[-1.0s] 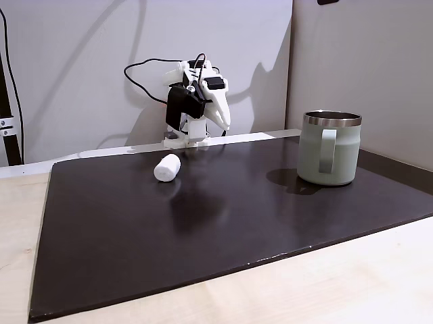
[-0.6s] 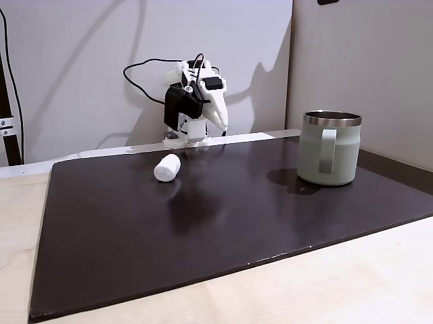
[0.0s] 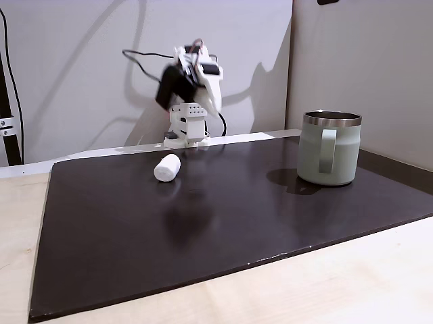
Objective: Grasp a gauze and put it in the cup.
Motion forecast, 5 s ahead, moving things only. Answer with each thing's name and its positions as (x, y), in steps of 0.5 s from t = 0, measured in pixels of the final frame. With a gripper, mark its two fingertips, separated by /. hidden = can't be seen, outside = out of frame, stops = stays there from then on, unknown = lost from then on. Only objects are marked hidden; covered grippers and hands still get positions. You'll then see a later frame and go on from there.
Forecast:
white gauze roll: (167, 167) (167, 167) (167, 167) (167, 167) (167, 167) (162, 167) (174, 145) (209, 91) (278, 67) (322, 77) hidden
white robot gripper: (216, 117)/(219, 113) (175, 86)/(182, 81) (152, 108)/(184, 103) (152, 137)/(185, 133) (151, 166)/(186, 164) (150, 170)/(175, 168) (164, 153)/(184, 151) (199, 106)/(222, 103) (272, 84)/(293, 85) (315, 90)/(334, 92) (328, 99)/(361, 86)

